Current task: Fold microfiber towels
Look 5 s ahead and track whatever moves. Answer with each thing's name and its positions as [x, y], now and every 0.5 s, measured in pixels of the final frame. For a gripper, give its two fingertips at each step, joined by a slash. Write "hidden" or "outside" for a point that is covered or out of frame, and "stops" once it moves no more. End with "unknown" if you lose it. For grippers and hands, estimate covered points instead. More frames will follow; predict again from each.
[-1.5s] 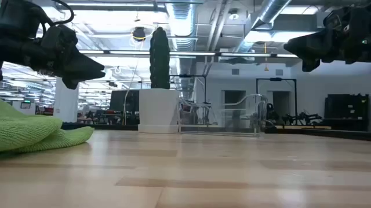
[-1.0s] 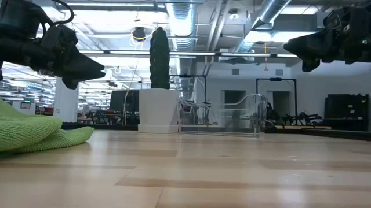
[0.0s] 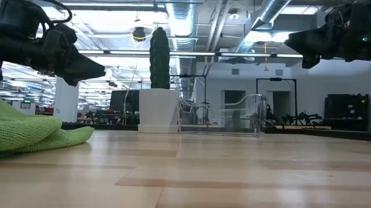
robot's left gripper: [106, 75]/[105, 71] [106, 73]/[107, 67] [110, 28]/[108, 16] [117, 46]/[121, 35] [97, 71]/[103, 64] [60, 103]/[67, 98] [26, 123]/[36, 117] [33, 122]/[39, 116] [42, 118]/[45, 115] [36, 122]/[45, 114] [38, 125]/[44, 119]
robot's right gripper: [288, 37]/[284, 42] [292, 19]/[287, 27] [290, 21]/[286, 29] [286, 36]/[281, 46] [286, 38]/[281, 48] [285, 43]/[281, 53] stops

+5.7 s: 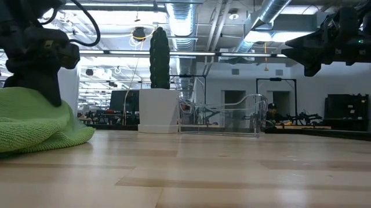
bright green microfiber towel: [32, 124] [34, 122] [48, 116] [65, 101] [79, 100] [84, 104] [85, 103] [87, 102] stops
robot's left gripper: [55, 109]/[58, 105] [61, 107]/[66, 96] [79, 91]/[80, 90] [129, 15]/[129, 15] outside outside outside outside outside stops
robot's right gripper: [285, 44]/[281, 53] [285, 44]/[281, 53] [283, 46]/[280, 55] [277, 50]/[274, 58] [255, 41]/[252, 49] [211, 53]/[206, 59] [167, 79]/[161, 80] [156, 95]/[149, 95] [175, 104]/[167, 107] [157, 89]/[151, 91] [150, 104]/[146, 105]

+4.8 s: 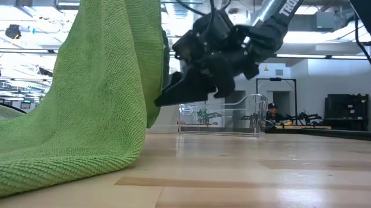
bright green microfiber towel: [89, 102] [88, 103] [88, 103] [96, 98] [159, 87] [191, 60] [188, 65] [187, 63] [192, 72] [194, 95] [204, 112]
robot's left gripper: outside outside outside outside [167, 6]/[167, 6] outside outside outside [148, 15]/[148, 15] [101, 50]/[101, 50] [64, 92]/[52, 86]
robot's right gripper: [154, 101]/[149, 101] [151, 105]/[149, 106] [150, 107]/[150, 107] [174, 91]/[174, 91] [220, 40]/[220, 39] [248, 10]/[248, 10] outside [256, 2]/[256, 2] outside [313, 35]/[313, 35] [340, 22]/[337, 24]

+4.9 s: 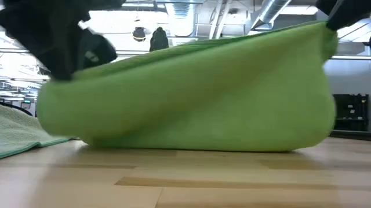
bright green microfiber towel: [198, 107] [229, 128] [216, 139] [212, 142] [212, 142] [212, 142] [212, 142] [209, 142] [199, 141] [199, 148] [199, 155]
robot's left gripper: [69, 88]/[63, 86] [54, 87]/[9, 67] [129, 62]/[98, 41] [127, 117]/[97, 111] [117, 103]/[97, 97] [123, 134]/[103, 137] [117, 155]/[101, 159] [112, 137]/[111, 137] [123, 87]/[123, 87] [108, 94]/[78, 85] [127, 110]/[113, 122]
robot's right gripper: [337, 24]/[335, 26] [368, 19]/[359, 26] outside outside outside outside outside outside [287, 30]/[273, 46] [192, 119]/[194, 117] [189, 130]/[193, 127]

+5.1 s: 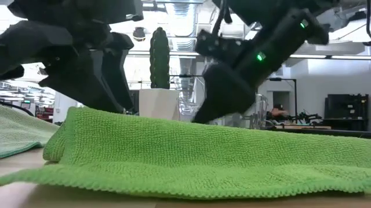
bright green microfiber towel: [198, 156] [198, 157] [196, 161] [196, 161] stops
robot's left gripper: [131, 109]/[121, 120] [123, 144]/[116, 152] [131, 145]/[125, 150] [146, 102]/[142, 104] [157, 110]/[155, 112] [152, 74]/[147, 72] [74, 23]/[30, 7] [57, 49]/outside outside outside outside
robot's right gripper: [191, 124]/[195, 121] [222, 142]/[224, 137] [252, 108]/[252, 102] [254, 116]/[256, 115] [256, 136]/[260, 134] [251, 88]/[253, 89] outside outside outside outside outside

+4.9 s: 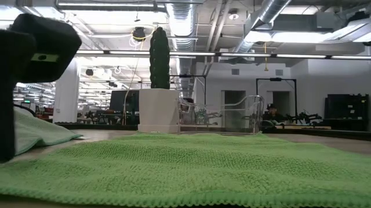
bright green microfiber towel: [194, 163] [194, 164] [182, 150] [193, 146] [201, 147] [199, 147] [198, 147] stops
robot's left gripper: outside outside [42, 103]/[41, 103] [102, 109]/[102, 110] [105, 113]/[105, 113] [106, 113]/[106, 113] [106, 113]/[106, 113] [106, 113]/[106, 113] [105, 113]/[105, 113] [105, 113]/[105, 113] [109, 110]/[109, 110]
robot's right gripper: outside outside outside outside outside outside/[356, 120] [370, 136]/[350, 120] outside outside/[350, 123] outside/[368, 141] outside

